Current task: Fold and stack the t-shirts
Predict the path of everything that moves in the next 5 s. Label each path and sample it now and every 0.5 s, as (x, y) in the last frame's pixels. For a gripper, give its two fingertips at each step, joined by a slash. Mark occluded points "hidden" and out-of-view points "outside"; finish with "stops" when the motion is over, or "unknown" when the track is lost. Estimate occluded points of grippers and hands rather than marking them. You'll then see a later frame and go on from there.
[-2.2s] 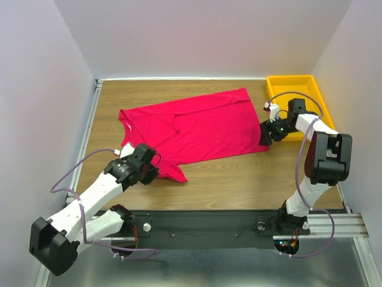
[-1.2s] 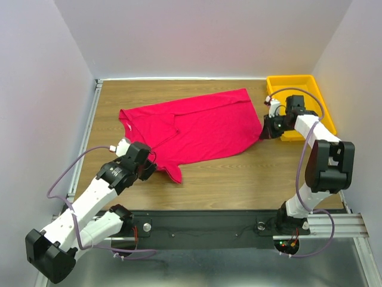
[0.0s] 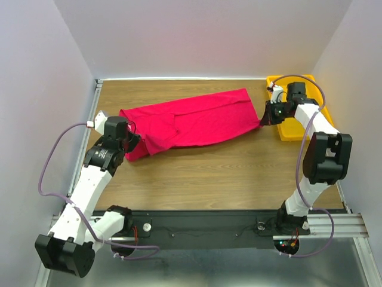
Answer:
robot's left gripper: (137, 136)/(137, 136) (139, 129)/(139, 129) (147, 116)/(147, 116) (148, 109)/(148, 109) (148, 113)/(148, 113) (147, 113)/(147, 113) (145, 109)/(145, 109) (145, 108)/(145, 108) stops
robot's right gripper: (261, 123)/(261, 123) (261, 118)/(261, 118) (260, 121)/(260, 121) (260, 123)/(260, 123) (260, 122)/(260, 122) (260, 121)/(260, 121) (259, 122)/(259, 122) (259, 118)/(259, 118) (258, 119)/(258, 119) (258, 117)/(258, 117) (258, 113)/(258, 113)

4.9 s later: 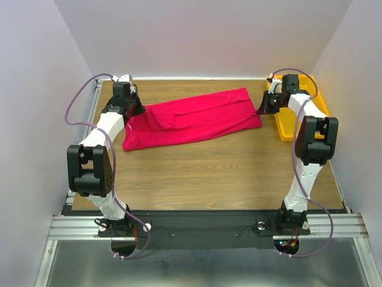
robot's right gripper: (258, 113)/(258, 113) (256, 114)/(256, 114) (253, 112)/(258, 113) (251, 107)/(257, 107) (251, 113)/(259, 106) (254, 119)/(256, 106) (253, 116)/(253, 115) (253, 120)/(253, 112) (254, 111)/(254, 109) (253, 108)/(253, 107) (252, 117)/(253, 108)

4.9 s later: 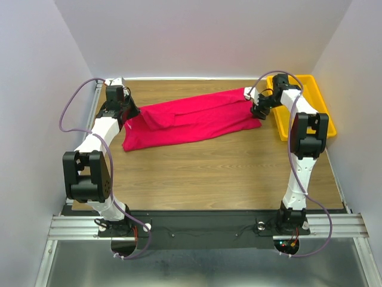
robot's left gripper: (138, 110)/(138, 110) (134, 110)/(134, 110) (133, 112)/(133, 112) (133, 112)/(133, 112) (134, 112)/(134, 112) (134, 113)/(134, 113) (133, 112)/(133, 112) (133, 123)/(133, 123) (133, 129)/(133, 129) (134, 120)/(134, 120) (135, 117)/(135, 117)
robot's right gripper: (252, 118)/(253, 108) (252, 111)/(252, 110) (251, 109)/(251, 109) (252, 107)/(252, 107) (253, 105)/(253, 105) (253, 110)/(253, 110) (256, 110)/(256, 110) (260, 127)/(260, 127) (260, 124)/(260, 124) (257, 115)/(257, 115) (257, 112)/(257, 112)

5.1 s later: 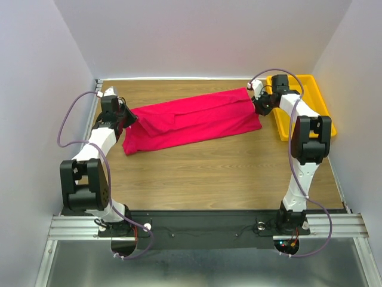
robot's left gripper: (135, 117)/(135, 117) (135, 114)/(135, 114) (136, 115)/(136, 115) (135, 115)/(135, 115) (135, 115)/(135, 115) (135, 114)/(135, 114) (135, 112)/(135, 112) (137, 113)/(137, 113) (136, 110)/(136, 110) (127, 102)/(136, 98) (143, 131)/(151, 126)
robot's right gripper: (256, 112)/(257, 112) (257, 110)/(257, 110) (256, 112)/(257, 111) (255, 110)/(255, 110) (255, 111)/(255, 110) (254, 111)/(257, 108) (253, 103)/(258, 98) (247, 124)/(252, 120) (246, 132)/(250, 128) (245, 137)/(250, 132) (245, 139)/(249, 134)

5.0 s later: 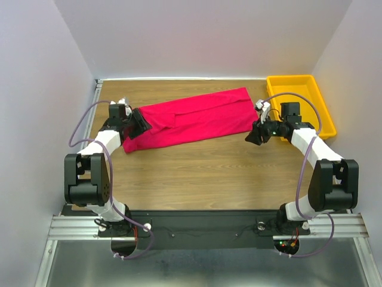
robot's left gripper: (143, 131)/(151, 126) (148, 134)/(155, 129) (151, 130)/(155, 126) (148, 131)/(153, 127) (150, 130)/(154, 126) (150, 130)/(154, 127) (151, 130)/(154, 129) (153, 125)/(153, 125) (157, 110)/(157, 110) (155, 109)/(159, 107) (151, 110)/(156, 109)

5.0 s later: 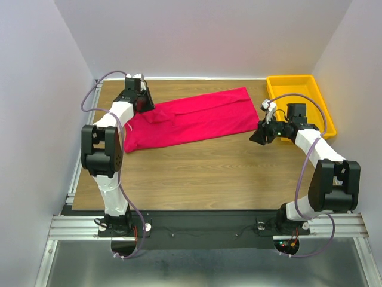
robot's left gripper: (151, 109)/(155, 108) (154, 118)/(159, 117) (159, 115)/(159, 115) (162, 108)/(163, 108) (158, 101)/(163, 101) (135, 120)/(143, 118) (120, 145)/(127, 141) (127, 147)/(130, 146) (125, 147)/(125, 147) stops
robot's right gripper: (249, 138)/(254, 134) (250, 138)/(254, 133) (250, 138)/(254, 133) (250, 138)/(254, 133) (250, 138)/(255, 133) (251, 138)/(255, 133) (250, 138)/(254, 133) (250, 138)/(254, 133) (251, 138)/(255, 134) (254, 132)/(257, 131) (253, 129)/(255, 129)

